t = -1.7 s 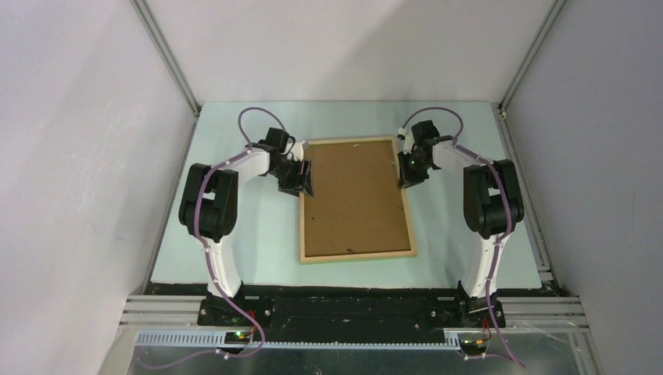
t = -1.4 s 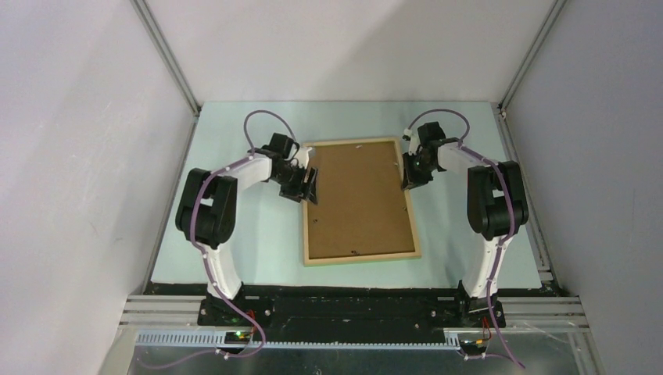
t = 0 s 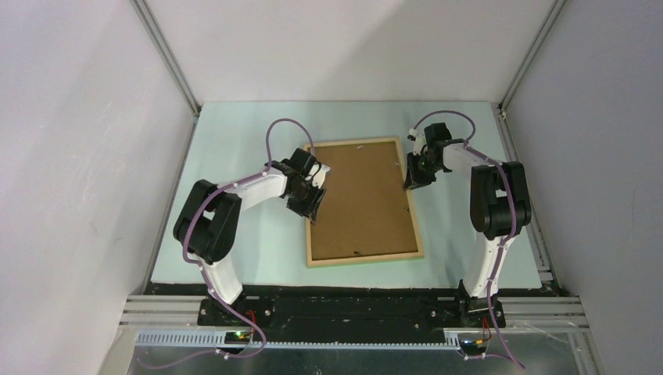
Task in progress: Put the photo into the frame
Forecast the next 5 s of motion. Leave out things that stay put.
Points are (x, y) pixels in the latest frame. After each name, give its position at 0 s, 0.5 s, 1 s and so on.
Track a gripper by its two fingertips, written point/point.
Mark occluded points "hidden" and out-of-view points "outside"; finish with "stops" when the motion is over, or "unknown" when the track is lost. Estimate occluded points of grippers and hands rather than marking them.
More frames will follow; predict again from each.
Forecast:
robot's left gripper: (306, 216)/(315, 220) (306, 216)/(314, 220) (298, 206)/(316, 215) (300, 178)/(318, 184) (302, 177)/(315, 181) (304, 175)/(313, 178) (305, 176)/(311, 178) (305, 177)/(311, 179) (305, 177)/(311, 179) (295, 175)/(313, 183) (282, 180)/(301, 188)

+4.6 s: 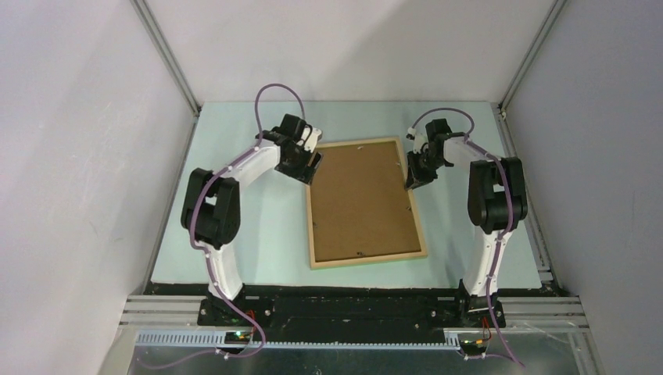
wooden picture frame: (360, 201) (371, 197) (371, 206) (357, 212) (352, 216) (347, 219) stops
robot's left gripper: (292, 175)/(311, 184) (278, 182)/(297, 191) (269, 187)/(288, 196) (274, 190)/(293, 197) (281, 192)/(299, 197) (284, 192)/(296, 195) (284, 191)/(292, 193) (285, 191)/(290, 193) (284, 191)/(288, 192) (277, 185)/(289, 189) (272, 179)/(288, 183)
robot's right gripper: (408, 188)/(410, 188) (409, 171)/(411, 171) (400, 170)/(401, 168) (371, 169)/(372, 167) (355, 173)/(355, 171) stops

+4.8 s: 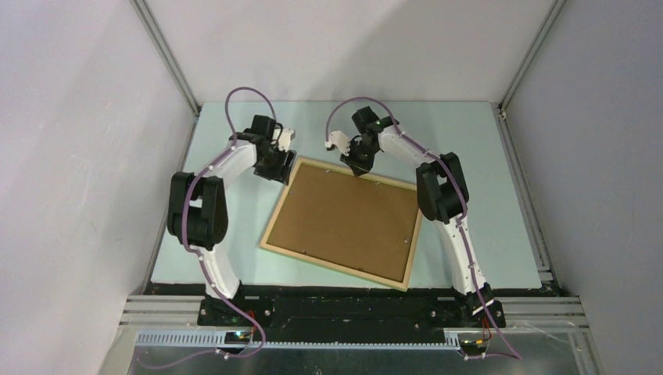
wooden picture frame: (347, 221) (347, 221) (347, 221) (347, 221) (347, 221) (347, 221) (348, 220) (357, 214) (360, 221) stops
robot's left gripper: (272, 179)/(287, 183) (271, 179)/(291, 183) (275, 177)/(297, 180) (285, 177)/(297, 179) (291, 180)/(295, 180) (292, 180)/(295, 180) (291, 183)/(294, 183) (290, 192)/(293, 192) (294, 196)/(297, 196) stops
robot's right gripper: (356, 175)/(356, 173) (358, 177)/(364, 161) (375, 177)/(387, 158) (408, 197)/(426, 187) (416, 206)/(431, 204) (419, 211)/(427, 211) (419, 207)/(423, 207) (419, 183)/(422, 183) (412, 184)/(428, 183) (420, 205)/(440, 204) (425, 211)/(434, 210)

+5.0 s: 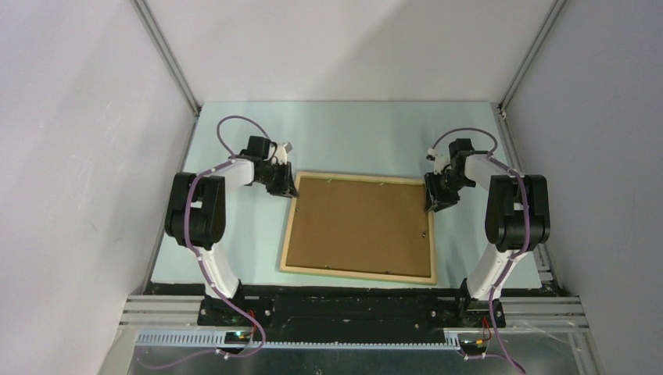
robot's right gripper: (426, 211)/(433, 210) (424, 200)/(428, 200) (411, 180)/(427, 178) (418, 202)/(436, 199) (419, 206)/(432, 202) (421, 205)/(430, 203) stops

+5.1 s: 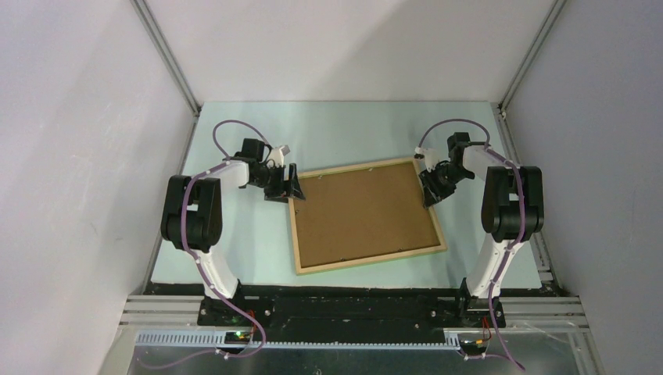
wooden picture frame: (363, 214) (363, 214) (363, 214) (363, 214) (363, 214) (363, 214) (363, 214) (363, 214) (364, 209) (362, 200) (362, 199)
robot's left gripper: (288, 201)/(305, 199) (288, 201)/(304, 199) (288, 201)/(304, 199) (287, 201)/(304, 199) (286, 201)/(303, 199) (286, 201)/(303, 199) (286, 201)/(301, 200) (290, 202)/(296, 202) (294, 195)/(297, 194) (297, 178)/(300, 177) (286, 176)/(305, 173)
robot's right gripper: (425, 206)/(430, 203) (426, 206)/(430, 203) (423, 206)/(431, 201) (422, 203)/(430, 198) (423, 204)/(431, 198) (425, 204)/(430, 200) (425, 204)/(430, 201) (424, 204)/(431, 200) (423, 203)/(431, 199) (424, 192)/(437, 187) (409, 192)/(421, 182)

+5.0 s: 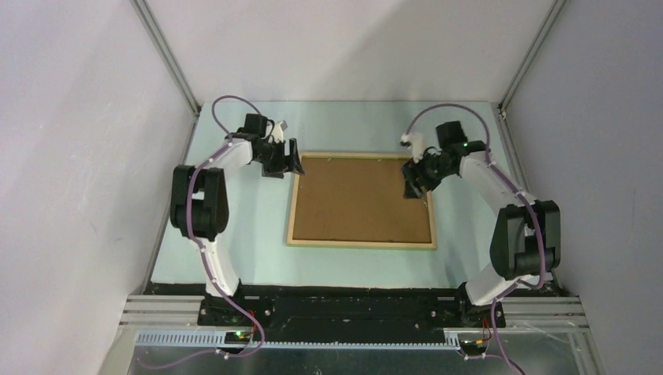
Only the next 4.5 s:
wooden picture frame: (362, 199) (362, 199) (362, 199) (362, 199) (362, 199) (364, 192) (367, 184) (369, 175) stops
robot's left gripper: (285, 176)/(304, 173) (268, 185)/(289, 189) (264, 190)/(285, 194) (265, 190)/(286, 195) (265, 191)/(286, 195) (261, 185)/(285, 198) (297, 185)/(312, 214) (329, 173)/(335, 203) (334, 174)/(337, 190) (335, 177)/(337, 186)
robot's right gripper: (405, 196)/(416, 186) (381, 242)/(386, 225) (377, 247)/(380, 232) (377, 248)/(380, 236) (378, 246)/(378, 244) (374, 239)/(374, 239) (372, 211)/(372, 211) (379, 191)/(379, 191) (385, 190)/(385, 190) (387, 189)/(387, 189)

